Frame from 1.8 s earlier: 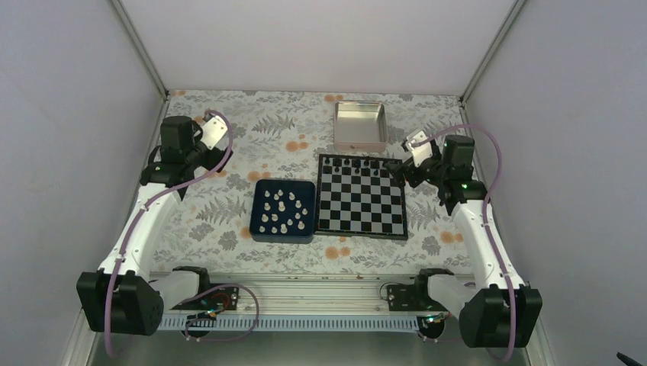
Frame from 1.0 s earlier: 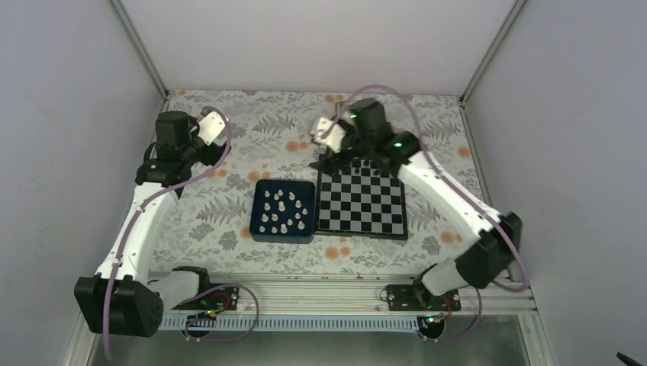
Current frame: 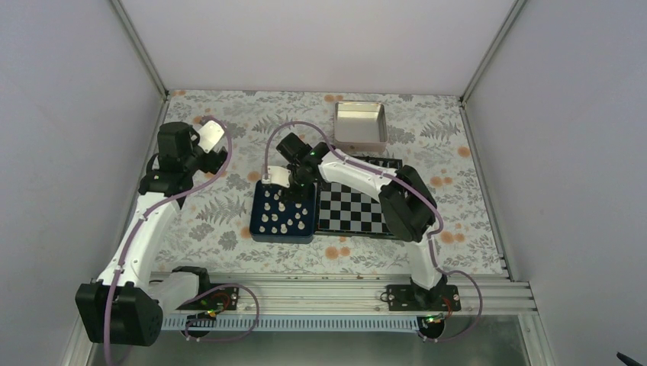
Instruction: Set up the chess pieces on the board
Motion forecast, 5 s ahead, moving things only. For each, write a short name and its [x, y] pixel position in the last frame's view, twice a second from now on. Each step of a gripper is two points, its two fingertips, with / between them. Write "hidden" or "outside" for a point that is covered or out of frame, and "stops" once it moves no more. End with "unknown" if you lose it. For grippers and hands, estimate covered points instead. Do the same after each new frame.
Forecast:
robot's right gripper: [283, 203]/[284, 190] [281, 208]/[282, 195] [278, 205]/[279, 196] [280, 203]/[280, 200] [307, 186]/[308, 184] [363, 215]/[364, 212] [366, 219]/[367, 217] [365, 221]/[366, 218] [364, 221]/[365, 219] [364, 224]/[365, 220] [364, 230]/[368, 216]

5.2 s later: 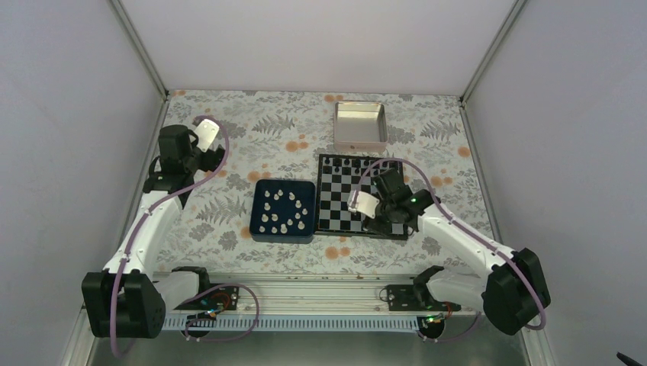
robot's right gripper: [363, 225]/[368, 208] [313, 190]/[317, 174] [291, 193]/[293, 183] [291, 200]/[293, 191] [291, 199]/[292, 196] [296, 188]/[296, 186] [366, 201]/[367, 199] [390, 226]/[391, 225] [389, 228]/[390, 227] stops

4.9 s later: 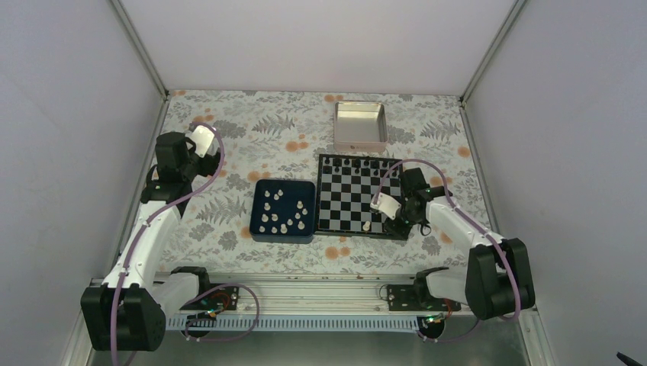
white chess piece: [299, 204] [299, 204] [299, 204] [299, 204] hidden hidden hidden hidden hidden hidden [397, 228]
robot's right gripper: [386, 229]/[388, 225] [382, 200]/[388, 188] [319, 179]/[323, 164] [297, 201]/[299, 190] [299, 205]/[301, 195] [301, 206]/[302, 201] [300, 197]/[300, 195] [372, 181]/[373, 179] [406, 222]/[407, 220] [401, 225]/[402, 223] [399, 227]/[400, 225]

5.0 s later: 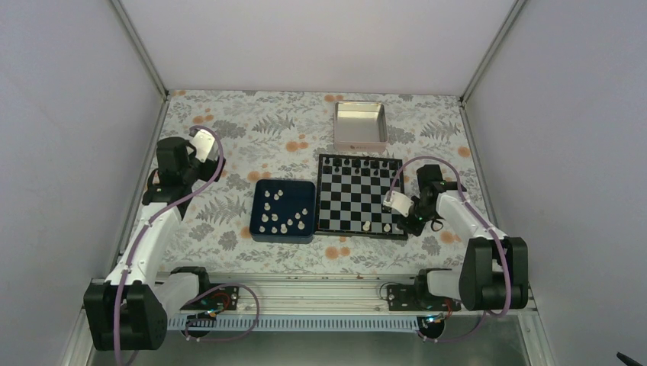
robot's right gripper: [399, 227]/[400, 225] [399, 229]/[401, 226] [397, 217]/[403, 205] [321, 188]/[323, 173] [281, 205]/[281, 194] [276, 216]/[277, 207] [275, 216]/[275, 209] [276, 216]/[276, 214] [304, 186]/[305, 184] [349, 204]/[350, 202] [333, 220]/[333, 218]

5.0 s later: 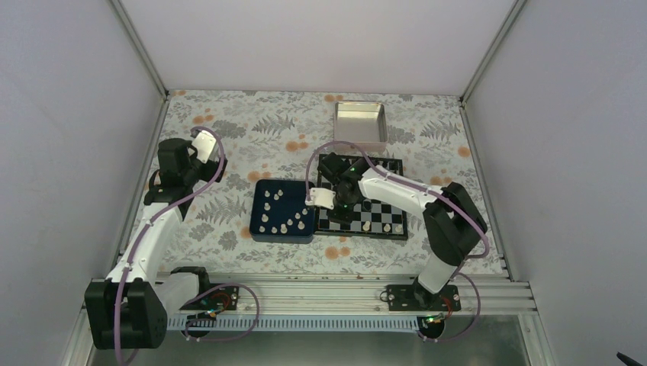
white chess piece: [265, 217] [265, 217] [265, 217] [265, 217] [265, 217] [265, 217] [265, 217] [265, 217] [282, 208] [322, 198] [341, 215]
robot's right gripper: [333, 220]/[333, 218] [333, 222]/[334, 220] [335, 224]/[335, 222] [334, 228]/[336, 220] [298, 198]/[300, 187] [269, 208]/[269, 198] [263, 218]/[263, 208] [264, 218]/[264, 216] [274, 209]/[274, 207] [330, 196]/[330, 195] [342, 213]/[342, 212]

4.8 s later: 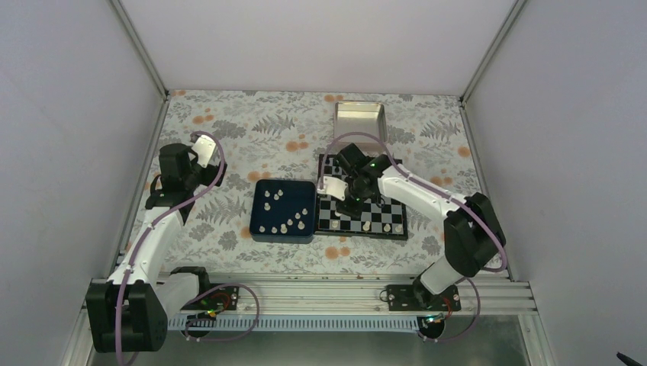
white chess piece: [339, 212] [345, 222] stops
robot's right gripper: [339, 210]/[339, 209] [346, 220]/[346, 219] [345, 222]/[345, 221] [344, 222]/[344, 220] [346, 223]/[347, 222] [346, 223]/[347, 221] [345, 225]/[347, 218] [345, 218]/[347, 211] [343, 224]/[345, 216] [303, 199]/[305, 189] [274, 203]/[275, 193]

